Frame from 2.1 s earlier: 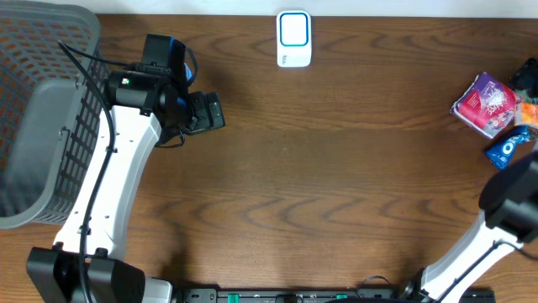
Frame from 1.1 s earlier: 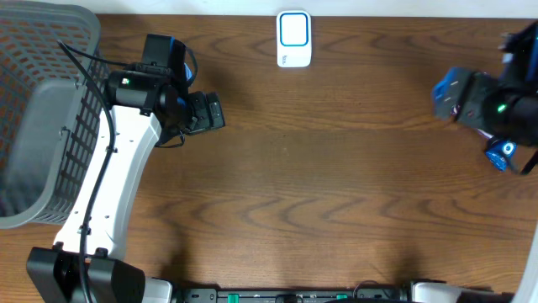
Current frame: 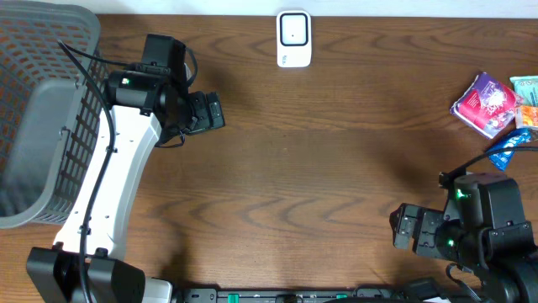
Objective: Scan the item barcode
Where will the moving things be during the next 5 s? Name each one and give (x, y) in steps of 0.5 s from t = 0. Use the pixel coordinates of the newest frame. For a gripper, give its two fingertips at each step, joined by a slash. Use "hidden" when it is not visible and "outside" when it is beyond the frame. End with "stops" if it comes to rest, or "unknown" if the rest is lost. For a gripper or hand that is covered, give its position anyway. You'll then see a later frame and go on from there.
robot's right gripper: (392, 214)/(442, 223) (379, 190)/(426, 188) (386, 175)/(433, 172) (377, 173)/(423, 165) (378, 175)/(423, 168) (383, 174)/(429, 169) stops

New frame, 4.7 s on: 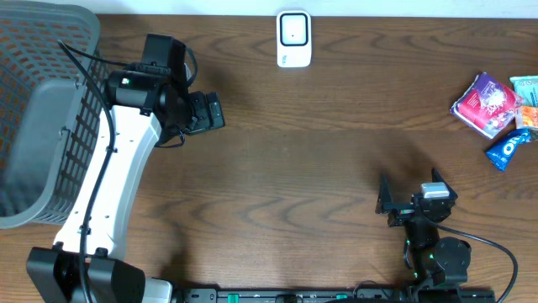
robot's left gripper: (177, 127)/(220, 119) (176, 137)/(218, 135) (172, 171)/(213, 177) (166, 169)/(209, 177) (149, 164)/(195, 170) (148, 169)/(192, 173) (140, 170)/(185, 172) stops

